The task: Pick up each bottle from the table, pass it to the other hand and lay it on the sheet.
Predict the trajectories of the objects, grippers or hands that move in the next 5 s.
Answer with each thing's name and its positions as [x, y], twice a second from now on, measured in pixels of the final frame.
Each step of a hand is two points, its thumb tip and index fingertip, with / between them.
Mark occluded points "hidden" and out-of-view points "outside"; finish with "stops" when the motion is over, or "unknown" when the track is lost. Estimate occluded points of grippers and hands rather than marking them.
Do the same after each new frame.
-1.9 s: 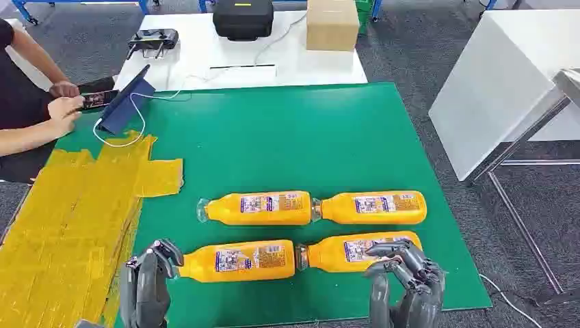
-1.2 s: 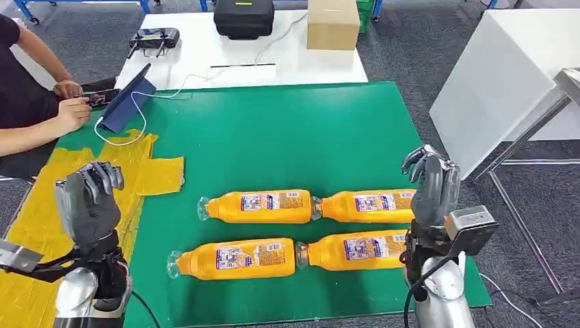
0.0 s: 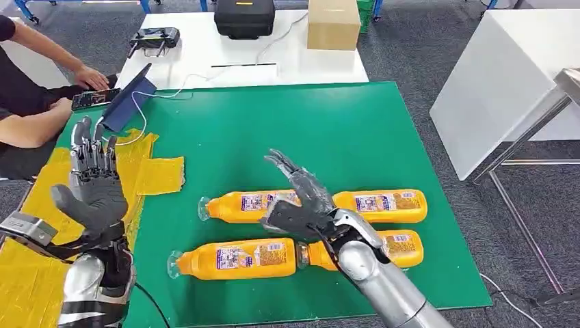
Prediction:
orange detergent bottle: [236, 261] [236, 261] [236, 261] [236, 261] [236, 260] [236, 257] [238, 248] [245, 226] [262, 175] [262, 157] [223, 162]
left robot hand: [56, 188]/[80, 121] [63, 183]/[86, 121] [69, 175]/[92, 118] [75, 167]/[97, 111] [80, 161]/[102, 107] [79, 156]/[103, 103] [76, 150]/[100, 103] [81, 150]/[94, 115] [111, 187]/[117, 146] [139, 207]/[134, 154] [162, 213]/[150, 151]
right robot hand: [264, 221]/[266, 157] [257, 231]/[256, 175] [249, 246]/[245, 196] [239, 270]/[231, 223] [239, 279]/[229, 236] [245, 276]/[235, 236] [253, 268]/[244, 229] [264, 250]/[259, 211] [277, 216]/[283, 162] [276, 204]/[285, 146] [249, 211]/[252, 153]
human hand on the right: [85, 87]/[101, 90] [96, 87]/[107, 90] [103, 87]/[110, 90] stops

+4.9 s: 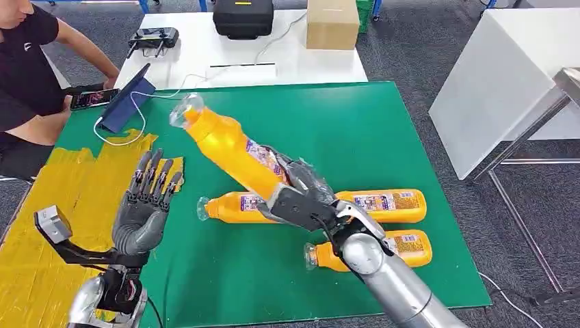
orange detergent bottle: [238, 158] [164, 181] [155, 192] [151, 197] [152, 196] [139, 176] [127, 159] [123, 171] [122, 191] stops
left robot hand: [160, 215]/[148, 152] [169, 207]/[160, 147] [169, 211]/[162, 160] [170, 212]/[160, 171] [172, 211]/[159, 175] [156, 191]/[134, 155] [140, 174]/[110, 140] [140, 186]/[124, 152] [140, 201]/[135, 171] [150, 199]/[143, 166] [161, 167]/[151, 134]
right robot hand: [260, 207]/[266, 149] [205, 231]/[197, 169] [198, 240]/[191, 178] [196, 244]/[188, 183] [196, 245]/[188, 182] [234, 197]/[235, 143] [275, 149]/[283, 106] [278, 150]/[286, 112] [258, 180]/[268, 135] [261, 198]/[260, 147] [268, 209]/[266, 160]

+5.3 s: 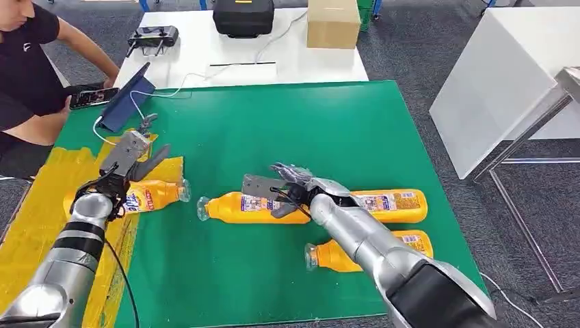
orange detergent bottle: [125, 197] [127, 195] [127, 195] [127, 195] [127, 195] [127, 195] [100, 186] [74, 177] [91, 124] [143, 72] [172, 69]
orange detergent bottle: [258, 207] [258, 208] [258, 210] [258, 212] [264, 204] [217, 132] [186, 159] [156, 187] [142, 198] [141, 191] [133, 181]
left robot hand: [169, 148]/[156, 115] [140, 131]/[146, 104] [119, 125]/[140, 100] [119, 124]/[140, 99] [116, 122]/[138, 102] [93, 176]/[118, 144] [113, 190]/[126, 142] [133, 205]/[134, 140] [141, 210]/[132, 151] [153, 201]/[127, 159] [162, 190]/[116, 156]
right robot hand: [273, 215]/[270, 168] [272, 221]/[269, 174] [272, 228]/[266, 190] [271, 230]/[267, 192] [274, 224]/[273, 187] [237, 177]/[244, 123] [213, 202]/[215, 147] [189, 228]/[186, 171] [177, 240]/[175, 181] [181, 236]/[180, 172] [197, 218]/[199, 156]
human hand on the left: [70, 96]/[72, 103] [70, 96]/[72, 103] [70, 96]/[72, 103] [70, 96]/[72, 103] [70, 97]/[72, 103] [51, 83]/[56, 92] [60, 118]/[70, 120] [69, 153]/[84, 148] [75, 107]/[95, 101] [114, 48]/[134, 48] [148, 51]/[164, 44]

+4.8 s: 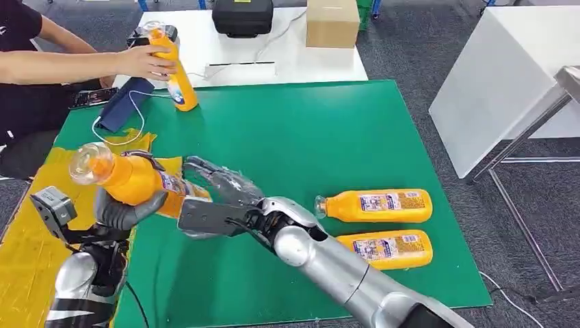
orange detergent bottle: [170, 69] [175, 70] [175, 70] [175, 70] [175, 70] [175, 70] [175, 70] [175, 70] [170, 78] [168, 82] [169, 77]
orange detergent bottle: [140, 183] [121, 178] [102, 234] [106, 231] [110, 229] [111, 228] [111, 228] [111, 228] [109, 233] [107, 237] [98, 231]
orange detergent bottle: [372, 251] [372, 251] [372, 251] [372, 251] [372, 251] [372, 251] [372, 251] [374, 252] [367, 257] [363, 257] [331, 222]
orange detergent bottle: [377, 207] [377, 207] [377, 207] [377, 207] [377, 207] [377, 207] [377, 207] [377, 207] [369, 206] stops
left robot hand: [165, 193]/[127, 153] [157, 186]/[100, 161] [138, 244]/[132, 207] [142, 238]/[139, 200] [145, 232]/[146, 192] [133, 207]/[138, 167] [100, 193]/[115, 152] [96, 191]/[113, 150] [96, 180]/[115, 139] [96, 173]/[116, 132] [83, 197]/[114, 152]
right robot hand: [185, 233]/[185, 163] [216, 195]/[220, 145] [312, 234]/[313, 166] [334, 241]/[330, 180] [357, 248]/[347, 195] [368, 246]/[361, 202] [381, 267]/[375, 224] [382, 279]/[382, 236] [373, 281]/[377, 238] [368, 279]/[374, 238] [339, 250]/[345, 208]
human hand on the left: [152, 48]/[170, 50] [142, 56]/[153, 36] [61, 76]/[68, 83] [63, 92]/[69, 96] [64, 108]/[70, 108] [65, 114]/[71, 113] [65, 114]/[71, 113] [65, 114]/[71, 113] [61, 134]/[68, 140] [57, 178]/[56, 200] [66, 201]/[58, 228]
human hand on the right: [101, 85]/[109, 88] [101, 85]/[109, 88] [102, 85]/[109, 88] [103, 86]/[109, 88] [104, 87]/[110, 89] [104, 87]/[111, 89] [104, 87]/[111, 89] [104, 87]/[111, 89] [99, 95]/[105, 97] [96, 98]/[102, 101] [97, 93]/[104, 96]

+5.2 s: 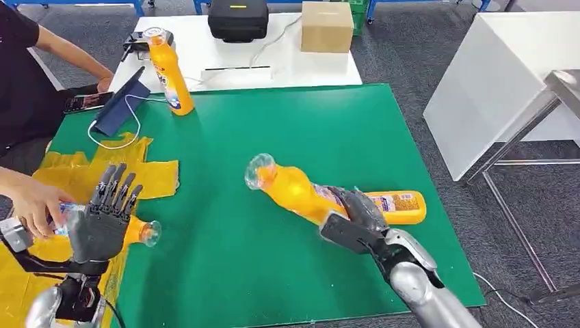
orange detergent bottle: [93, 227] [56, 181] [66, 152] [76, 122] [135, 88] [154, 87] stops
orange detergent bottle: [310, 199] [256, 155] [234, 161] [211, 168] [194, 172] [161, 216] [164, 217] [168, 219] [157, 216] [127, 205] [105, 198]
left robot hand: [74, 214]/[112, 166] [143, 223]/[148, 159] [158, 229]/[156, 162] [173, 236]/[164, 164] [177, 242]/[164, 169] [190, 248]/[173, 156] [196, 250]/[175, 168] [202, 252]/[177, 181] [191, 245]/[165, 185] [156, 224]/[133, 175] [129, 210]/[110, 170]
right robot hand: [321, 232]/[325, 188] [266, 198]/[282, 152] [250, 205]/[261, 157] [234, 212]/[241, 161] [225, 222]/[228, 169] [204, 265]/[205, 207] [206, 266]/[210, 207] [207, 268]/[215, 208] [228, 256]/[237, 196] [278, 223]/[287, 165] [322, 198]/[331, 141]
human hand on the left: [73, 200]/[63, 225] [34, 169]/[29, 186] [48, 140]/[54, 154] [62, 111]/[80, 123] [129, 87]/[149, 95] [142, 82]/[160, 86] [112, 85]/[126, 89] [82, 89]/[92, 91] [63, 95]/[71, 96] [63, 105]/[69, 106] [63, 112]/[67, 114]

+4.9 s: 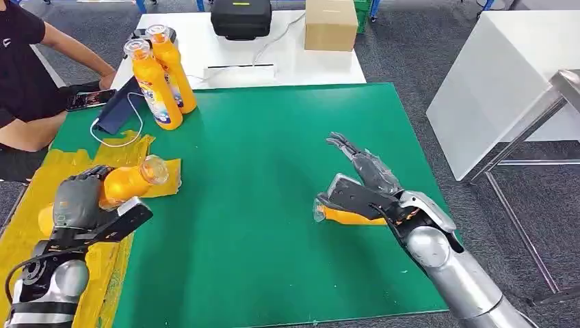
orange detergent bottle: [103, 196] [109, 208] [116, 221] [120, 226] [124, 237] [127, 247] [120, 242] [108, 247] [71, 216] [50, 188] [54, 181]
orange detergent bottle: [374, 207] [374, 207] [374, 207] [374, 207] [374, 207] [374, 207] [373, 207] [369, 209] [368, 215] [353, 202] [334, 184]
left robot hand: [127, 207]/[107, 168] [135, 221]/[125, 180] [143, 234]/[142, 193] [153, 224]/[144, 174] [163, 206]/[141, 149] [169, 193]/[138, 134] [171, 189]/[138, 129] [174, 182]/[140, 122] [180, 176]/[146, 115] [177, 191]/[151, 133] [166, 212]/[147, 151]
right robot hand: [318, 197]/[327, 140] [339, 202]/[344, 145] [360, 207]/[362, 150] [373, 216]/[378, 164] [385, 228]/[392, 178] [394, 228]/[401, 180] [390, 221]/[397, 176] [383, 227]/[381, 185] [382, 234]/[376, 194] [362, 226]/[368, 188] [335, 213]/[354, 176]
human hand on the left: [63, 112]/[67, 114] [63, 112]/[67, 114] [63, 112]/[67, 114] [63, 112]/[68, 114] [49, 125]/[65, 120] [41, 125]/[62, 121] [65, 123]/[65, 138] [72, 194]/[66, 215] [41, 200]/[43, 217] [45, 172]/[47, 186] [71, 166]/[70, 177]

